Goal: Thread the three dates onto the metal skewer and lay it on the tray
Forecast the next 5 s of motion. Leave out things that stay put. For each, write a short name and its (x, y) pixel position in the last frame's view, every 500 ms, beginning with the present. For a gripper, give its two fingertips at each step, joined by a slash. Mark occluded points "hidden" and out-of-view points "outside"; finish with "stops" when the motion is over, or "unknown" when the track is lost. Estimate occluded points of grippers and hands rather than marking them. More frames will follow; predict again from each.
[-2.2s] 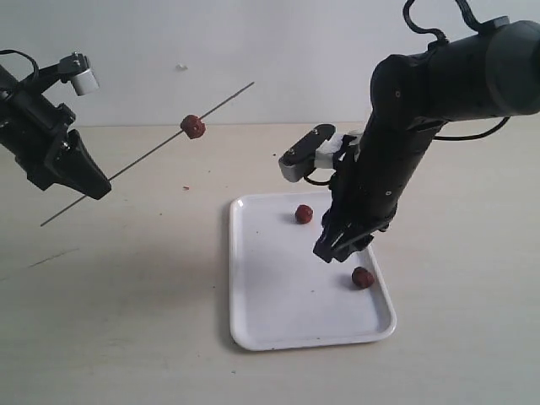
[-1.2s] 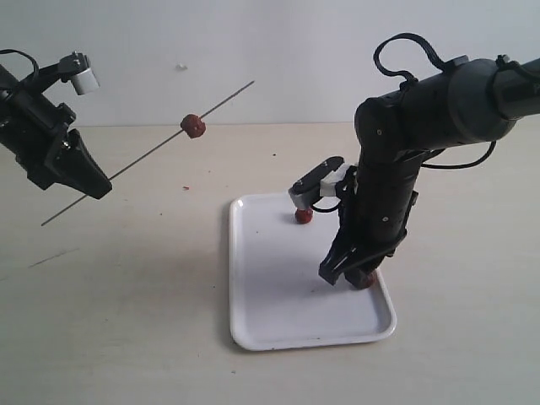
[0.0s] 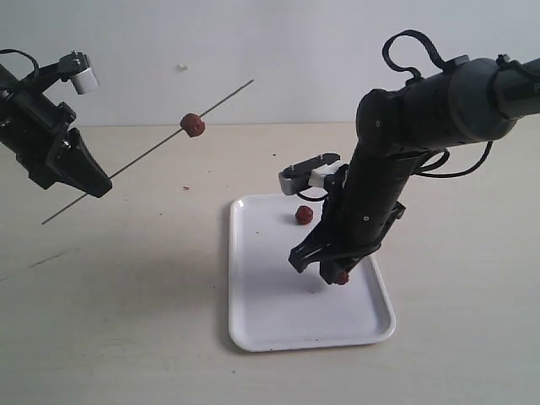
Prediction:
red date: (339, 275) (331, 271) (327, 267) (327, 257) (325, 246) (335, 250) (354, 261) hidden hidden hidden hidden
robot's right gripper: (326, 283)/(338, 275) (307, 274)/(322, 267) (300, 279)/(329, 264) (297, 261)/(326, 244) (295, 257)/(330, 248) (291, 243)/(328, 237) (312, 245)/(346, 233) (373, 266)/(375, 233) (353, 283)/(350, 250) (359, 284)/(355, 252) (364, 285)/(359, 253)

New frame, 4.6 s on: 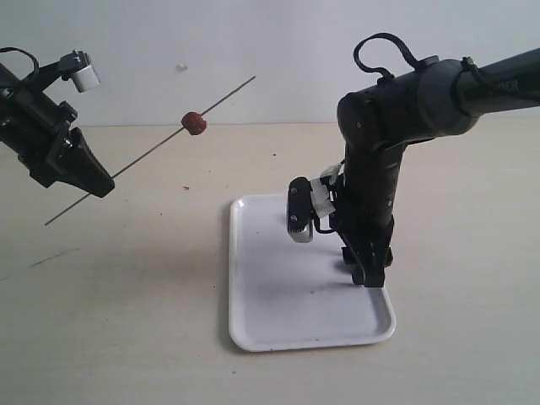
thin metal skewer: (150, 151) (150, 151) (150, 151) (144, 159) (136, 186) (144, 209) (157, 217) (164, 232) (170, 239) (174, 240) (176, 240)
red date: (194, 123) (194, 123) (194, 123) (190, 134) (185, 163) (192, 184) (201, 191) (207, 205) (211, 212) stops
red date: hidden hidden hidden hidden hidden hidden (307, 154) (298, 147) (296, 144) stops
robot's left gripper: (111, 192)/(111, 193) (111, 192)/(111, 193) (111, 192)/(111, 193) (110, 194)/(111, 195) (90, 227)/(89, 228) (106, 240)/(106, 241) (118, 267)/(117, 269) (121, 286)/(121, 287) (128, 282)/(128, 283) (128, 298)/(127, 300) (134, 294)/(134, 295)
robot's right gripper: (360, 286)/(355, 253) (364, 285)/(360, 255) (363, 278)/(361, 260) (335, 233)/(341, 216) (306, 187)/(318, 175) (294, 153)/(310, 157) (292, 159)/(307, 165) (286, 151)/(296, 148) (279, 143)/(290, 143) (284, 149)/(293, 145) (281, 134)/(296, 140)

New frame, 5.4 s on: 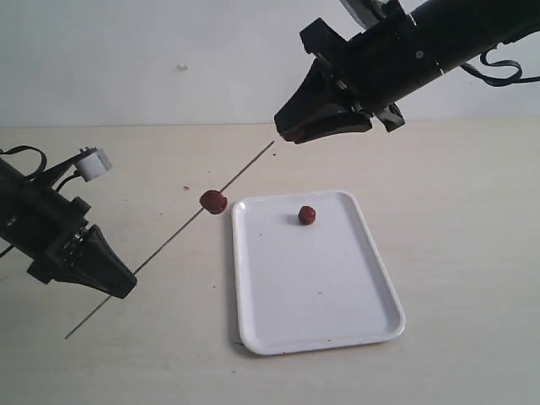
thin metal skewer: (170, 240) (159, 250) (171, 235) (177, 238) (182, 232) (182, 233) (180, 234) (180, 227) stops
red date: (213, 202) (207, 208) (213, 202) (213, 215) (215, 211) (214, 214) (212, 216) (212, 210) stops
red date: (293, 133) (305, 116) (317, 143) (303, 150) (298, 155) (302, 155) (309, 146) (314, 146) (299, 152) (289, 157) (279, 162)
robot's left gripper: (135, 292)/(135, 293) (130, 297)/(131, 298) (135, 286)/(135, 287) (130, 288)/(129, 290) (139, 279)/(138, 281) (139, 278)/(139, 280) (134, 283)/(134, 285) (136, 271)/(136, 272) stops
robot's right gripper: (275, 127)/(291, 137) (285, 109)/(302, 120) (299, 137)/(317, 145) (287, 149)/(304, 159) (289, 152)/(306, 162) (267, 147)/(283, 160) (296, 136)/(311, 150) (291, 143)/(306, 155) (282, 147)/(297, 160) (272, 150)/(286, 164) (261, 157)/(275, 170)

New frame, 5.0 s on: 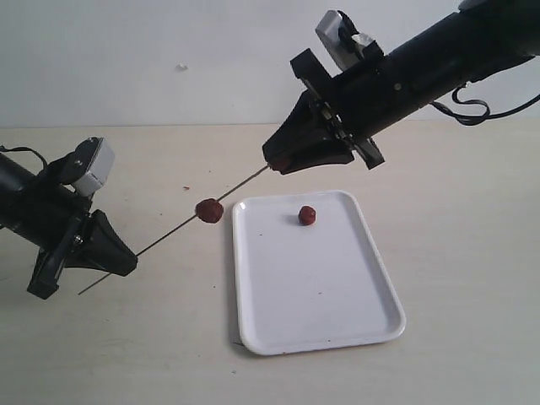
thin metal skewer: (180, 226) (180, 226) (179, 226) (179, 226) (178, 225) (179, 224) (181, 223) (168, 216) (148, 205) (146, 202) (148, 197)
red date: (209, 211) (208, 210) (207, 210) (204, 211) (201, 212) (200, 212) (198, 213) (183, 207) (162, 194) (159, 191) (159, 188)
red date: (279, 162) (260, 174) (248, 180) (247, 177) (246, 175) (246, 172) (249, 168) (234, 154) (211, 132) (209, 124) (209, 117)
robot's left gripper: (136, 269)/(136, 271) (137, 271)/(136, 272) (138, 273)/(137, 275) (138, 273)/(137, 275) (138, 273)/(137, 275) (138, 274)/(137, 275) (141, 274)/(140, 276) (128, 270)/(127, 272) (117, 264)/(117, 265) (118, 263)/(117, 264) (120, 258)/(120, 260)
robot's right gripper: (261, 157)/(275, 170) (247, 175)/(261, 187) (223, 166)/(237, 181) (215, 156)/(240, 182) (204, 150)/(240, 189) (202, 151)/(239, 189) (222, 111)/(263, 159) (332, 47)/(360, 98) (367, 147)/(395, 149) (358, 183)/(371, 155) (328, 199)/(341, 171)

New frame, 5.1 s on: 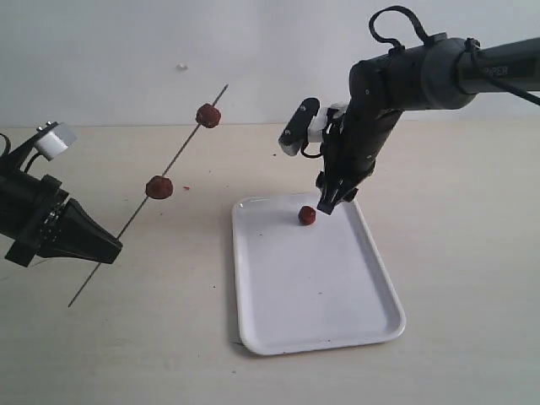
thin metal skewer: (148, 196) (148, 195) (147, 195) (147, 194) (147, 194) (147, 194) (146, 195) (173, 255) (198, 281) (200, 273) (205, 275)
red date: (159, 187) (157, 189) (156, 190) (154, 191) (152, 194) (150, 197) (148, 200) (176, 258) (203, 280) (206, 271) (211, 272)
red date: (208, 116) (207, 114) (207, 113) (206, 112) (206, 112) (206, 112) (204, 112) (250, 174) (282, 196) (278, 186) (282, 190)
red date: (307, 215) (307, 215) (307, 215) (307, 215) (307, 216) (307, 216) (326, 190) (351, 154) (346, 146) (326, 151) (313, 152)
robot's left gripper: (121, 257)/(121, 258) (122, 255)/(122, 257) (123, 255)/(123, 256) (123, 255)/(123, 256) (123, 255)/(123, 256) (123, 255)/(123, 256) (123, 255)/(123, 256) (142, 324)/(142, 325) (171, 333)/(171, 334) (177, 325)/(177, 326) (177, 319)/(178, 320)
robot's right gripper: (328, 204)/(341, 177) (286, 184)/(321, 185) (292, 182)/(327, 197) (284, 197)/(316, 213) (290, 210)/(321, 225) (293, 214)/(318, 226) (301, 210)/(315, 215) (361, 133)/(376, 139) (338, 150)/(354, 157) (315, 149)/(331, 156) (304, 152)/(320, 160)

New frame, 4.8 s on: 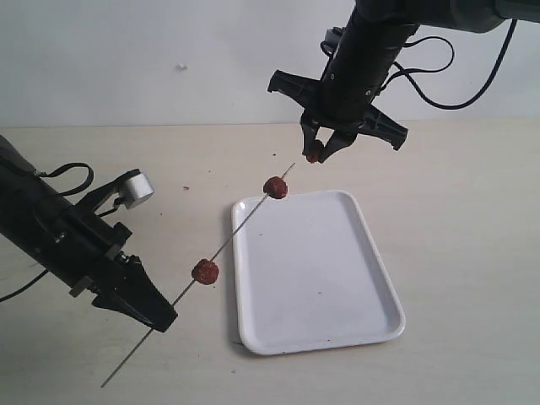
thin metal skewer: (198, 275) (214, 274) (223, 270) (227, 263) (231, 259) (232, 243) (232, 226) (239, 213) (247, 200) (248, 197) (245, 202)
red date: (205, 272) (220, 271) (228, 267) (234, 260) (238, 256) (242, 232) (246, 208) (249, 199) stops
red date: (275, 187) (290, 193) (297, 189) (296, 181) (292, 180) (278, 178) (263, 175) (263, 170) (267, 165) (266, 166) (261, 170)
red date: (315, 152) (313, 153) (318, 152) (316, 153) (310, 153) (291, 156) (271, 158) (272, 154) (279, 148) (276, 150) (269, 157)
robot's left gripper: (176, 326)/(176, 327) (195, 324)/(195, 324) (198, 320)/(199, 321) (208, 312)/(209, 312) (215, 308)/(216, 308) (222, 284)/(223, 284) (234, 250)/(235, 249) (238, 244)/(239, 244) (241, 239)/(242, 238) (242, 237)/(243, 237) (239, 242)/(240, 241)
robot's right gripper: (306, 152)/(321, 159) (300, 153)/(315, 160) (309, 152)/(325, 159) (305, 153)/(321, 160) (303, 154)/(318, 161) (292, 148)/(308, 155) (255, 159)/(272, 166) (248, 131)/(296, 147) (255, 130)/(305, 140) (343, 56)/(380, 58) outside

